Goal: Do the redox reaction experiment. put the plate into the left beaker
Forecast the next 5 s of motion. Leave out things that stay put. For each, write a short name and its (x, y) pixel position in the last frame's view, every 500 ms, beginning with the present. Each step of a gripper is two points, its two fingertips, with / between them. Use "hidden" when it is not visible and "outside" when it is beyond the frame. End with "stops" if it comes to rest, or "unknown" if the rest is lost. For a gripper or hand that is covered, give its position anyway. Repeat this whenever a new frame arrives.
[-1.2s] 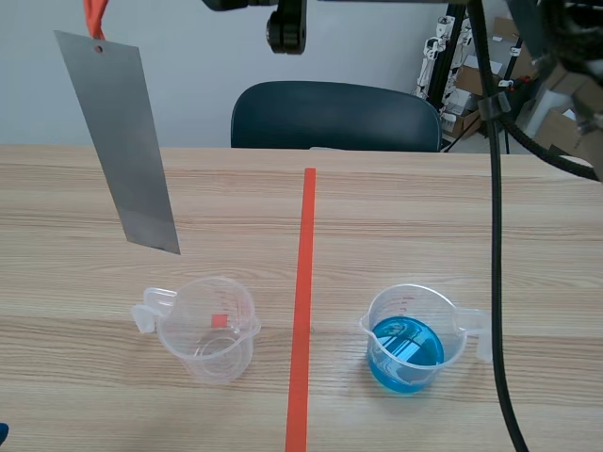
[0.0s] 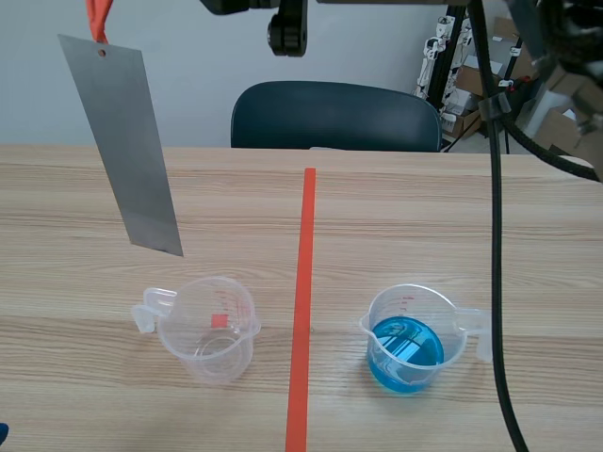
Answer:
metal plate with red loop: (125, 141) (135, 146) (150, 181) (171, 215) (189, 234) (198, 246) (203, 254) (209, 264) (215, 286) (211, 296) (220, 294)
robot's right gripper: outside outside outside (156, 80)/(158, 80) (170, 102)/(172, 102) (178, 115)/(180, 114) (173, 133)/(175, 133) (190, 166)/(192, 166) (195, 189)/(196, 188) (184, 203)/(186, 202) (186, 214)/(195, 208)

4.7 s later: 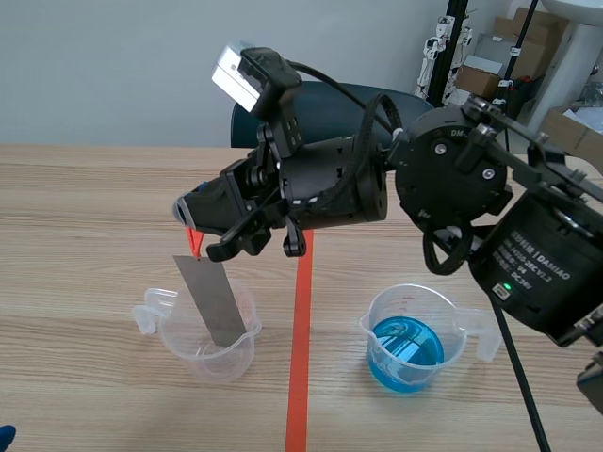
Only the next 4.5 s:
metal plate with red loop: (211, 299) (226, 290) (228, 286) stops
robot's right gripper: (187, 210)/(189, 209) (163, 218)/(220, 181) (165, 207)/(235, 171) (165, 207)/(235, 172) (165, 208)/(235, 172) (165, 208)/(235, 172) (172, 215)/(240, 175) stops

